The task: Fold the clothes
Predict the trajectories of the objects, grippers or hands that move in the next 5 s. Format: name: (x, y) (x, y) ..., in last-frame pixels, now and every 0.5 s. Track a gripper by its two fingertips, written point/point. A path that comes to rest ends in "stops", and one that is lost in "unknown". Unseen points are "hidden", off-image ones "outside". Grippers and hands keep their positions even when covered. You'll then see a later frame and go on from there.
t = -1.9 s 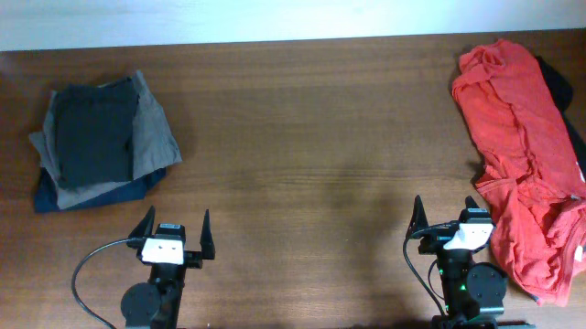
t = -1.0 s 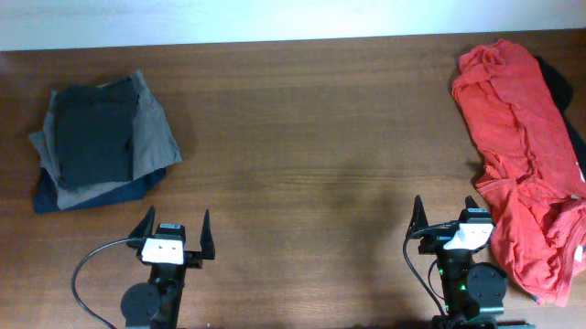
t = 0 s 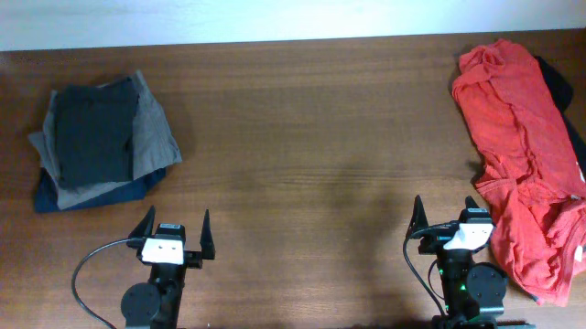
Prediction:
red T-shirt: (526, 166) (526, 166) (526, 166) (526, 166) (526, 166) (526, 165) (526, 164) (526, 164) (525, 164) (504, 161) (372, 166)
robot's left gripper: (156, 208)/(206, 211) (156, 208)/(206, 211) (156, 209)/(206, 212) (145, 193)/(198, 195) (151, 182)/(202, 183) (152, 182)/(202, 184) (152, 182)/(202, 184) (152, 182)/(202, 184) (152, 182)/(202, 184) (151, 179)/(202, 180) (150, 176)/(201, 177)
robot's right gripper: (418, 197)/(466, 198) (422, 197)/(471, 198) (425, 196)/(475, 198) (432, 186)/(484, 188) (465, 157)/(516, 168) (489, 193)/(522, 211) (491, 183)/(520, 199) (492, 184)/(522, 201) (503, 195)/(506, 197) (478, 169)/(478, 169) (338, 167)/(346, 164)

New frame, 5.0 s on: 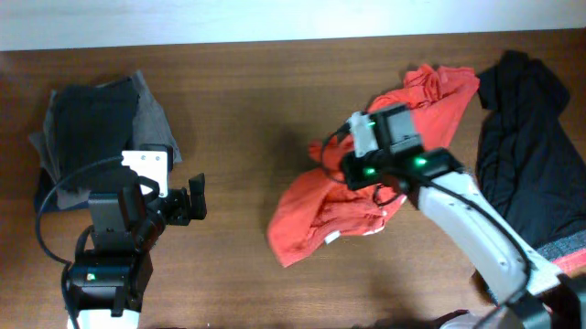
red T-shirt: (372, 166) (369, 168) (369, 168) (369, 168) (311, 132) (303, 125) (300, 122) (300, 122) (296, 126) (287, 134) (287, 134)
robot's left gripper: (150, 176)/(201, 177) (191, 179)/(236, 185) (244, 205)/(280, 217) (265, 207)/(265, 207) (176, 102)/(186, 102) (207, 118)/(247, 122) (225, 142)/(245, 144) (235, 144)/(235, 144) (215, 187)/(215, 187) (180, 184)/(203, 185) (227, 189)/(245, 190)
robot's right gripper: (338, 167)/(346, 164) (406, 147)/(453, 152) (437, 162)/(484, 175) (437, 162)/(484, 176) (437, 163)/(484, 177) stops

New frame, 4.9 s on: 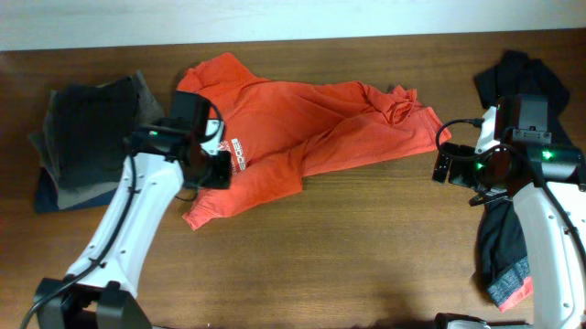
robot's left gripper: (215, 180)/(233, 180) (224, 227)/(243, 226) (219, 210)/(243, 207) (231, 203)/(231, 203) (224, 202)/(225, 202) (216, 232)/(216, 232) (218, 228)/(218, 228) (218, 227)/(219, 227) stops
robot's right gripper: (436, 167)/(484, 180) (436, 167)/(484, 180) (436, 167)/(483, 180) (435, 167)/(483, 180) (436, 166)/(483, 179) (421, 149)/(463, 160) (375, 129)/(412, 130) (380, 129)/(393, 128) (397, 98)/(414, 97) (418, 110)/(444, 112) (403, 108)/(428, 111)

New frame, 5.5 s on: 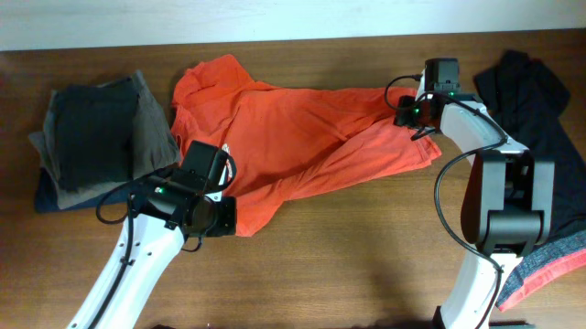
red T-shirt: (290, 141) (290, 141) (290, 141) (290, 133) (329, 145) (340, 183) (322, 102) (325, 77) (335, 109) (334, 140) (333, 154)
robot's left gripper: (220, 222)/(220, 222) (220, 221)/(220, 221) (220, 220)/(221, 220) (213, 205)/(213, 205) (160, 152)/(160, 152) (115, 139)/(116, 139) (172, 30)/(173, 30) (158, 55)/(159, 55) (217, 173)/(218, 173) (220, 228)/(220, 228) (212, 241)/(212, 241)
robot's right gripper: (398, 114)/(418, 119) (398, 111)/(417, 117) (403, 121)/(407, 122) (447, 108)/(447, 108) (533, 126)/(534, 126) outside (494, 69)/(495, 69) (532, 69)/(532, 69) (506, 167)/(507, 167) (477, 225)/(477, 225) (493, 223)/(493, 223)

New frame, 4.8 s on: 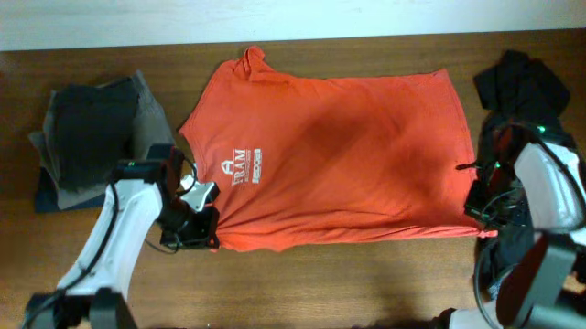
red T-shirt: (333, 158) (332, 148) stops
robot's left gripper: (217, 247)/(217, 247) (212, 201)/(213, 200) (218, 184)/(220, 184) (218, 169)/(224, 169) (219, 186)/(239, 183) (230, 196)/(250, 194) (232, 199)/(253, 198) (242, 193)/(249, 193) (248, 127)/(248, 127) (239, 145)/(246, 145) (225, 182)/(232, 182)
robot's right gripper: (483, 229)/(484, 229) (487, 188)/(489, 189) (471, 157)/(475, 159) (455, 159)/(464, 163) (453, 150)/(475, 159) (449, 167)/(476, 177) (449, 167)/(476, 178) (449, 168)/(476, 178) (449, 168)/(476, 179) (449, 169)/(476, 180) (453, 172)/(483, 183)

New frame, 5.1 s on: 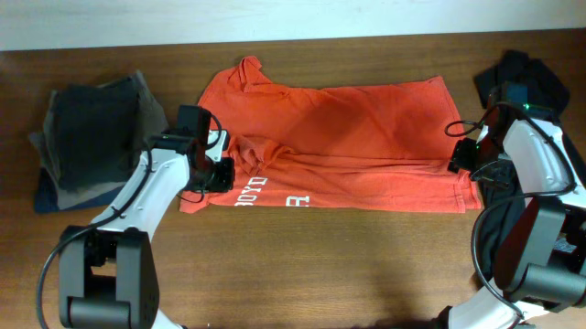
robot's right gripper: (454, 172)/(485, 183) (441, 165)/(470, 174) (438, 165)/(453, 171) (444, 156)/(461, 162) (453, 179)/(471, 187) (445, 181)/(461, 189) (447, 178)/(464, 185) (448, 171)/(465, 178) (448, 173)/(463, 179) (451, 182)/(456, 184) (461, 164)/(461, 164)

